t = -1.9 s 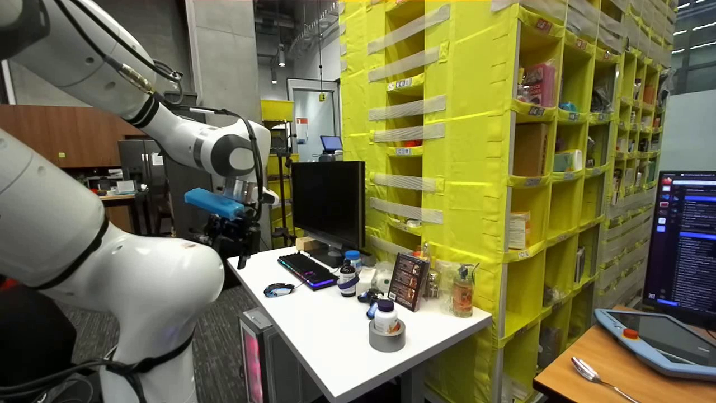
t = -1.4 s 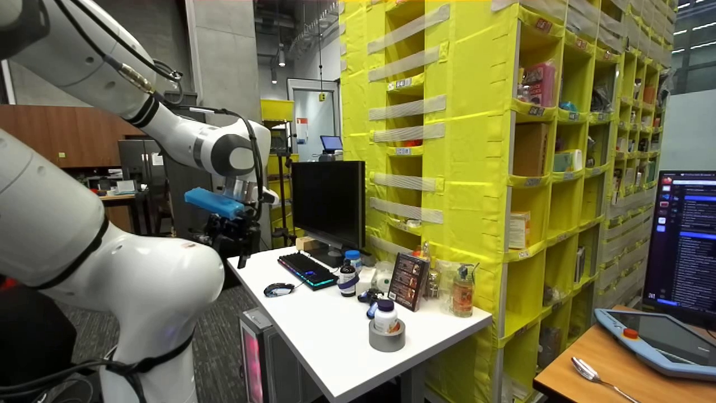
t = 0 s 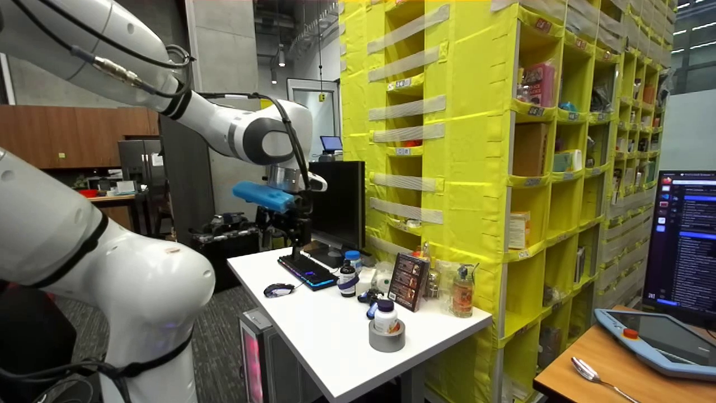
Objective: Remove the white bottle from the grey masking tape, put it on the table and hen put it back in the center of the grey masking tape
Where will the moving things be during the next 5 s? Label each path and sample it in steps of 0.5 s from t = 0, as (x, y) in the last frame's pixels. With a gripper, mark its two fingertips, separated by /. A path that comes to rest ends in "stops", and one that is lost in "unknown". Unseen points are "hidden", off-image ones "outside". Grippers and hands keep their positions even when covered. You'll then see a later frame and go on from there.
gripper: (294, 260)/(267, 248) (318, 274)/(289, 262) (313, 258)/(284, 249) (305, 236)/(280, 232) (322, 226)/(298, 223) (322, 226)/(298, 223) (326, 227)/(302, 224) (349, 233)/(326, 232) (365, 247)/(341, 245) (369, 268)/(346, 262) (370, 279)/(348, 271)

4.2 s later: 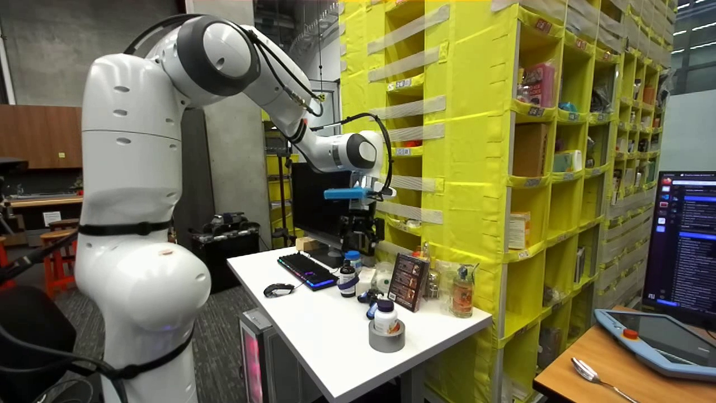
gripper: (369, 257)/(345, 253) (367, 272)/(345, 265) (371, 285)/(349, 277) (377, 296)/(356, 290) (390, 296)/(370, 291) (391, 298)/(370, 292) (390, 298)/(370, 293) (393, 301)/(373, 295) (398, 312)/(379, 306) (401, 314)/(386, 310) (397, 311)/(387, 308)

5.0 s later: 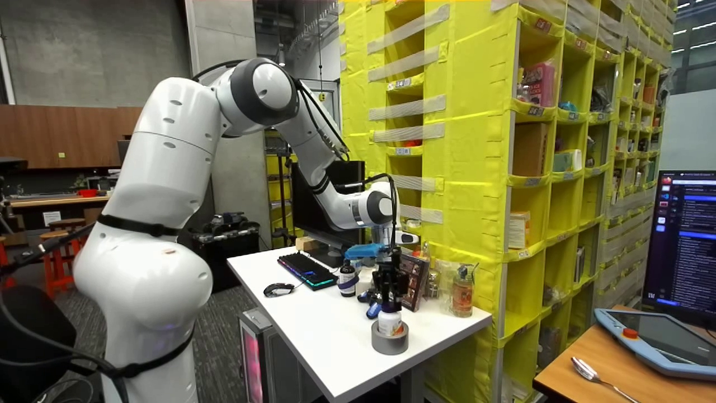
white bottle with dark cap: (389, 324) (389, 315) (388, 297) (377, 290) (362, 287) (348, 285) (348, 294) (358, 300) (363, 304) stops
gripper: (397, 311)/(387, 308) (397, 305)/(386, 302) (396, 284)/(385, 282) (387, 263)/(375, 261) (368, 260)/(355, 259) (355, 269)/(341, 269) (356, 281)/(342, 281) (367, 284)/(352, 284) (373, 291)/(359, 291) (376, 292)/(361, 292) (382, 285)/(357, 285)

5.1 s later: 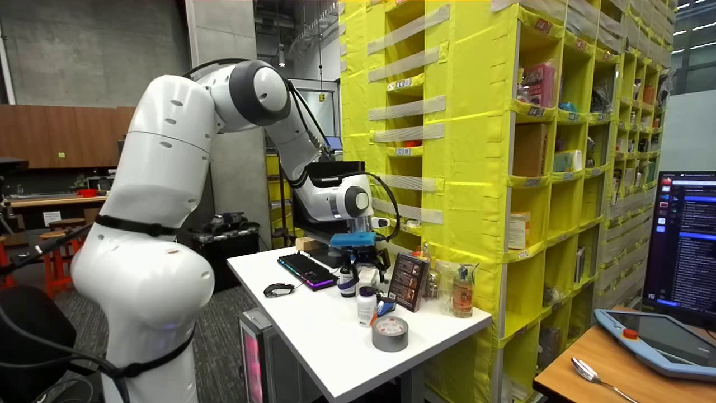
gripper: (381, 282)/(357, 281) (379, 269)/(356, 265) (377, 274)/(356, 267) (373, 277)/(353, 268) (373, 277)/(354, 268) (373, 277)/(354, 268) (373, 277)/(354, 268) (373, 277)/(353, 269) (373, 269)/(351, 266) (365, 271)/(345, 270) (367, 281)/(348, 279)

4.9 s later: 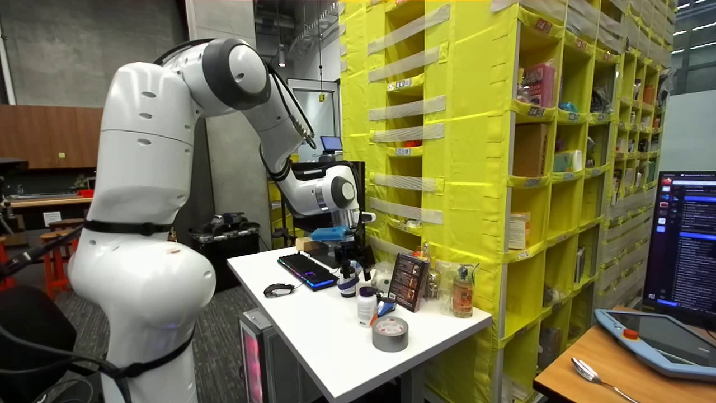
white bottle with dark cap: (367, 307) (367, 307) (367, 307) (367, 307) (366, 306) (369, 296) (372, 290) (376, 286) (381, 290) (385, 301) (386, 308)
gripper: (367, 280)/(348, 278) (366, 284)/(347, 282) (370, 293)/(351, 290) (374, 293)/(359, 291) (372, 293)/(362, 291) (373, 286)/(363, 284) (376, 267)/(367, 265) (379, 268)/(371, 266) (382, 274)/(376, 271) (387, 287)/(382, 284) (387, 294)/(384, 290)

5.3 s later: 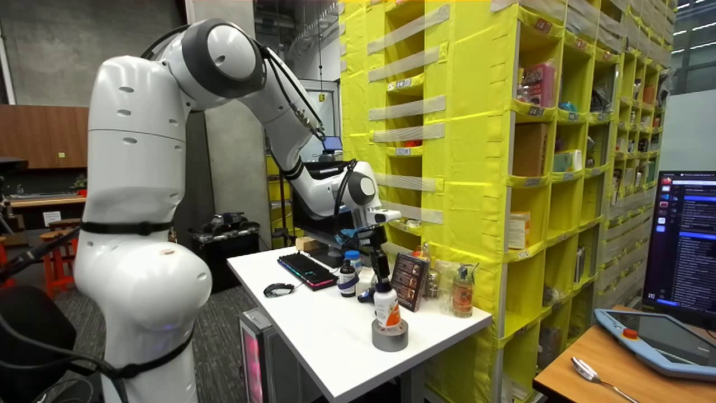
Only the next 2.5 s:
white bottle with dark cap: (387, 306) (387, 311) (388, 316) stops
gripper: (387, 291)/(383, 288) (385, 293)/(381, 289) (383, 292)/(377, 287) (382, 289)/(373, 283) (370, 277)/(357, 270) (356, 270)/(340, 265)

